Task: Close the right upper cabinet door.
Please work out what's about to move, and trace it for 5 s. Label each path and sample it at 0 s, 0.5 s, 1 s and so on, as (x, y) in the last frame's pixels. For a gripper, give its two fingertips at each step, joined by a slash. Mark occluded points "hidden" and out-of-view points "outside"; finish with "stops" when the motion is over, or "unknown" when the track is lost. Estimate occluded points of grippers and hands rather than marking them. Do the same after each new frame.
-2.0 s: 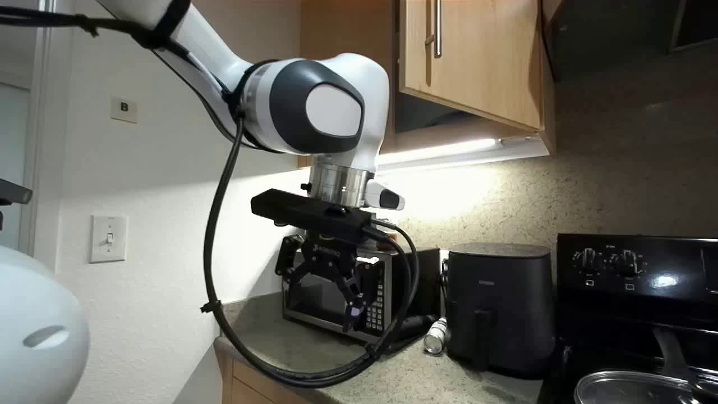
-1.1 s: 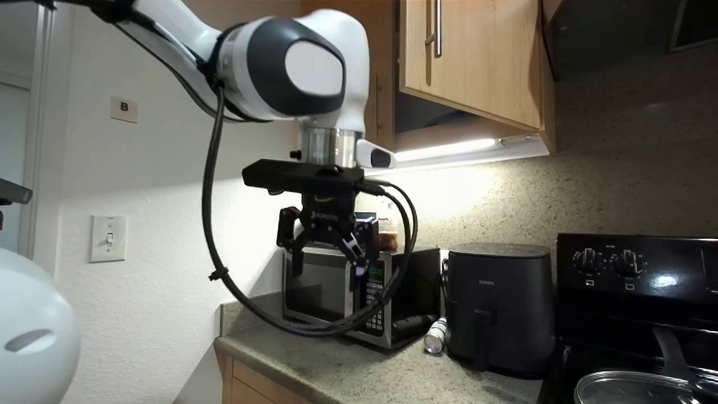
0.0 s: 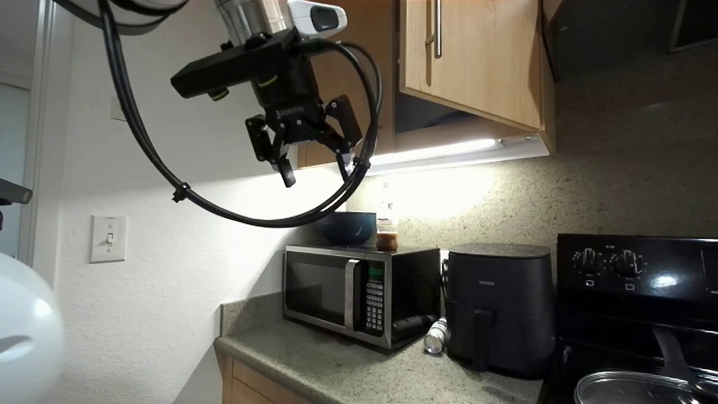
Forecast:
gripper: (347, 178)/(296, 185) (372, 76)/(329, 90) (390, 40)/(349, 59) outside/(393, 3) outside/(393, 4) outside/(393, 4) outside/(393, 4) outside/(393, 4) outside/(378, 15) (423, 4)/(385, 27) (413, 19)/(375, 38)

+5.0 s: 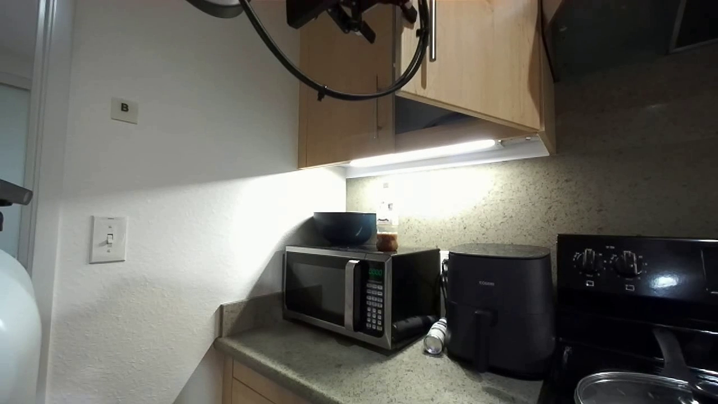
wooden cabinet door with metal handle: (470, 56) (465, 58) (460, 60) (457, 62) (457, 62) (456, 62) (456, 62) (455, 63) stops
gripper: (413, 19)/(375, 38) (394, 38)/(357, 51) (357, 61)/(320, 67) (373, 46)/(335, 56) (382, 38)/(342, 48) (405, 40)/(365, 50) (409, 46)/(371, 55) (418, 41)/(379, 48) (407, 57)/(371, 62) (382, 72)/(349, 76) (382, 71)/(349, 75)

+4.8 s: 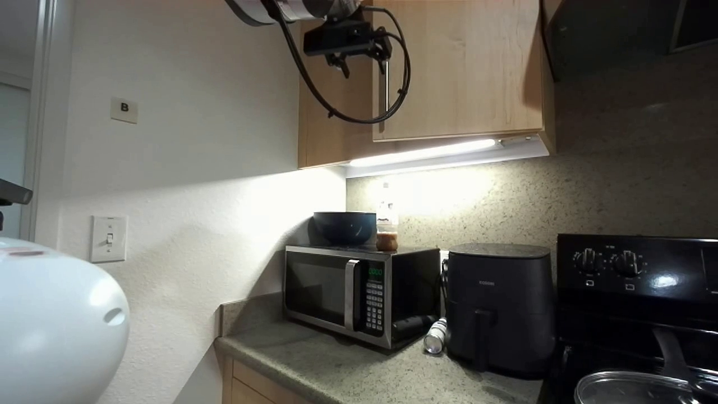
gripper: (382, 71)/(349, 75) (382, 71)/(349, 75) (381, 72)/(349, 76) (383, 70)/(351, 74) (383, 70)/(351, 74) (383, 70)/(351, 74) (383, 70)/(351, 74) (383, 70)/(351, 74) (389, 77)/(358, 81) (399, 87)/(370, 92) (406, 87)/(377, 94)

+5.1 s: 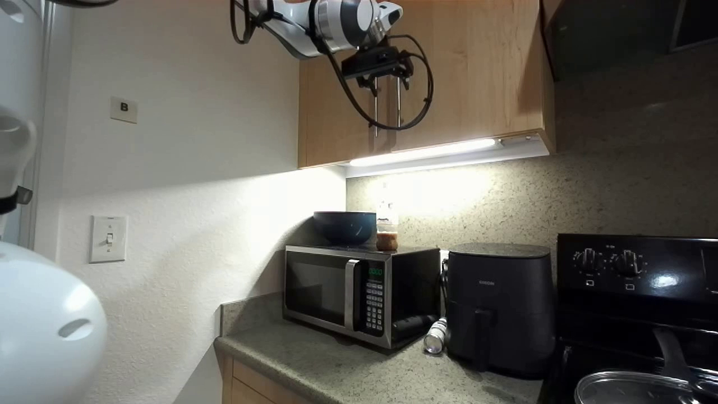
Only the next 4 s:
gripper: (406, 88)/(377, 94) (417, 95)/(390, 101) (424, 100)/(397, 105) (425, 101)/(399, 107) (425, 103)/(399, 109) (423, 95)/(396, 101) (421, 48)/(393, 57) (423, 49)/(394, 57) (431, 44)/(401, 54)

